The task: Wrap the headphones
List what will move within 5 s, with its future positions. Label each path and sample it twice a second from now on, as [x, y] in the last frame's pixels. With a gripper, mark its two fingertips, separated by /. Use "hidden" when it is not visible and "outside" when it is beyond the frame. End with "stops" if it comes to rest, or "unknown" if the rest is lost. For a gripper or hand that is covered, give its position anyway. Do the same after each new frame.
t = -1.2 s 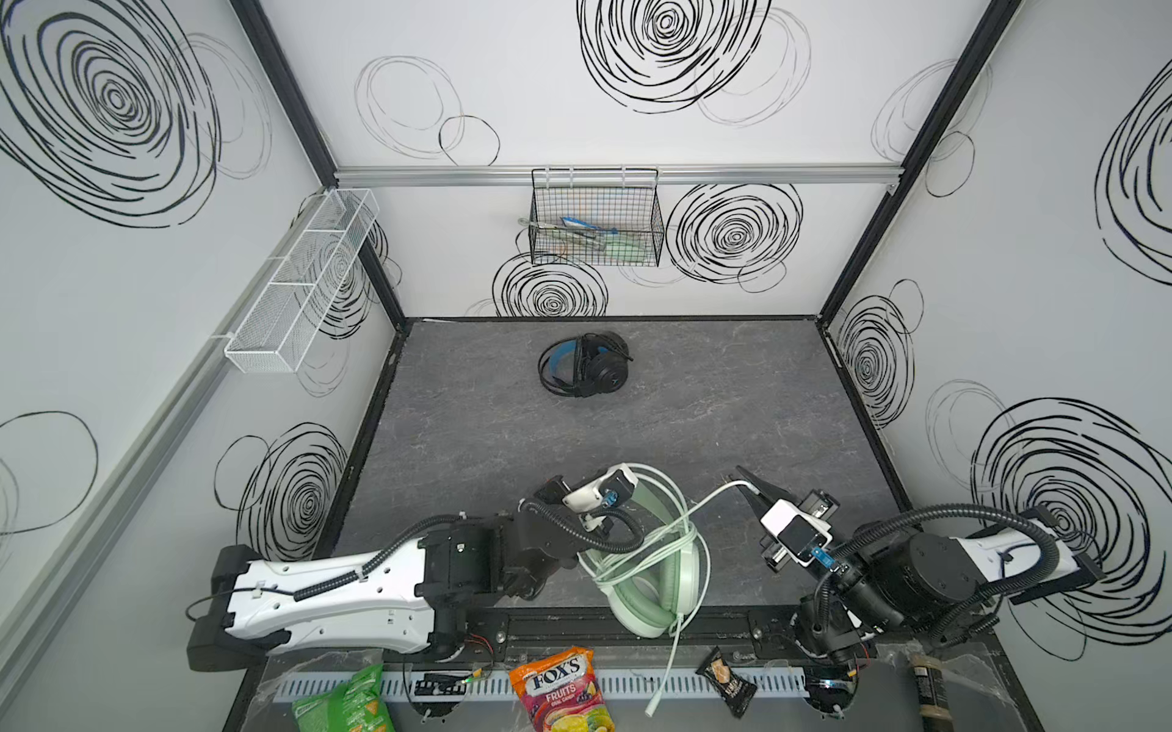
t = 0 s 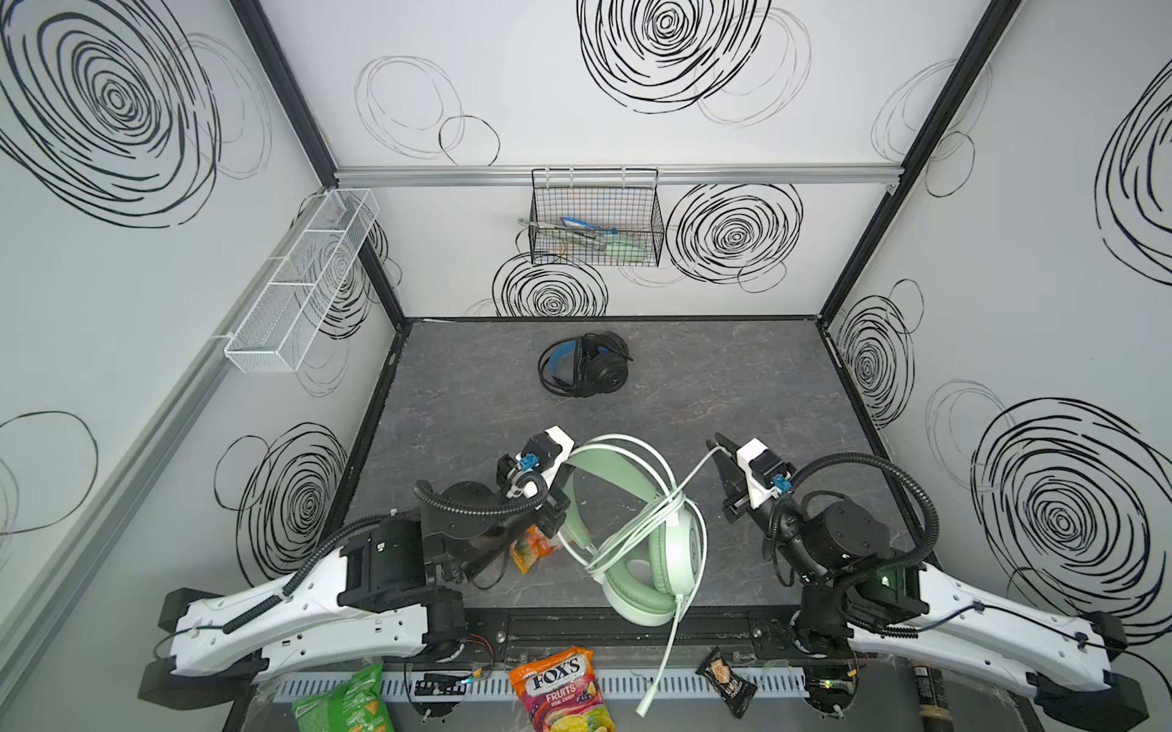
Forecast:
mint green headphones with cable: [635, 536] [636, 509] [640, 474] [649, 436] [682, 397] [708, 367] [706, 368] [696, 371] stops
robot's left gripper: [580, 450]/[583, 453] [585, 435]/[588, 437] [572, 414]/[575, 416] [584, 394]/[587, 395] [618, 373]/[621, 374] [652, 349]/[655, 349] [653, 361]/[656, 361] [642, 364]/[648, 363] [641, 363]/[658, 359] [639, 361]/[671, 355] [656, 345]/[698, 344]
robot's right gripper: [707, 441]/[714, 435] [679, 473]/[688, 462] [700, 465]/[735, 443] [742, 451]/[787, 437] [746, 446]/[795, 432] [752, 444]/[806, 432] [779, 437]/[834, 434] stops

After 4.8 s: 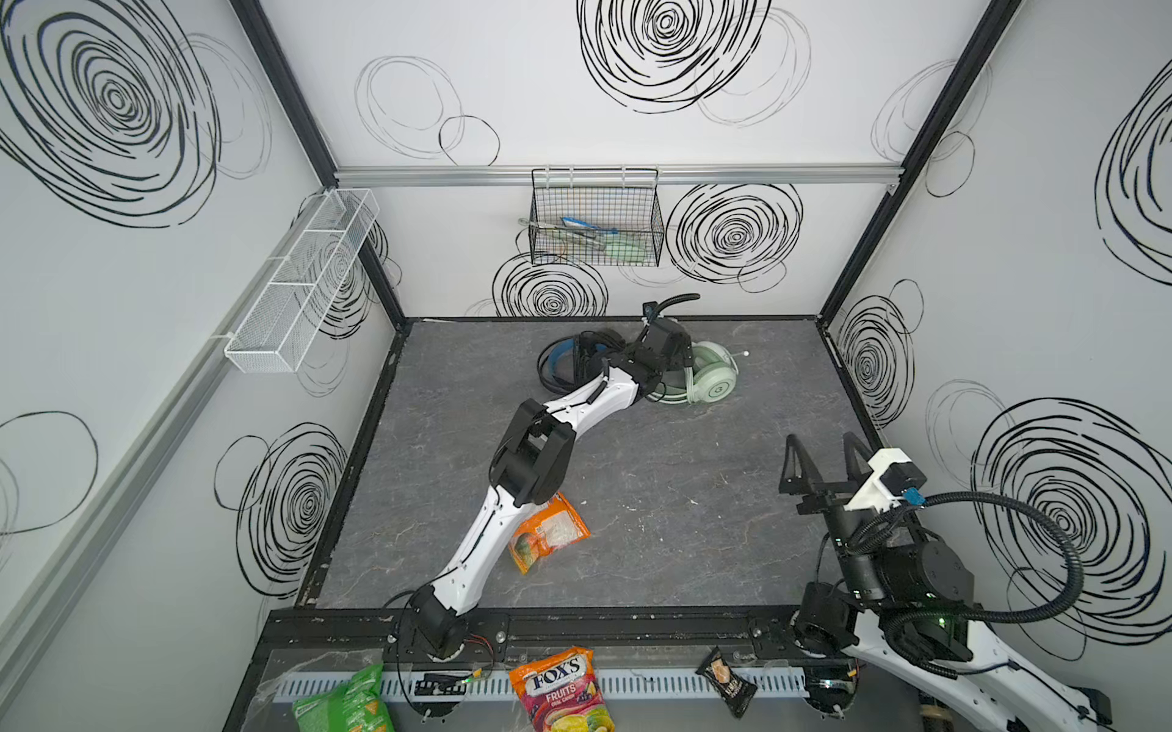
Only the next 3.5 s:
robot's left gripper: [650, 348]/[689, 344] [641, 388]/[687, 400] [486, 427]/[534, 422] [446, 452]/[495, 445] [457, 427]/[504, 427] [447, 424]/[493, 419] stops
robot's right gripper: [788, 436]/[842, 434] [763, 437]/[817, 435] [787, 408]/[837, 423] [764, 430]/[811, 441] [771, 415]/[817, 428] [774, 403]/[818, 416] [775, 412]/[820, 426] [763, 409]/[806, 417]

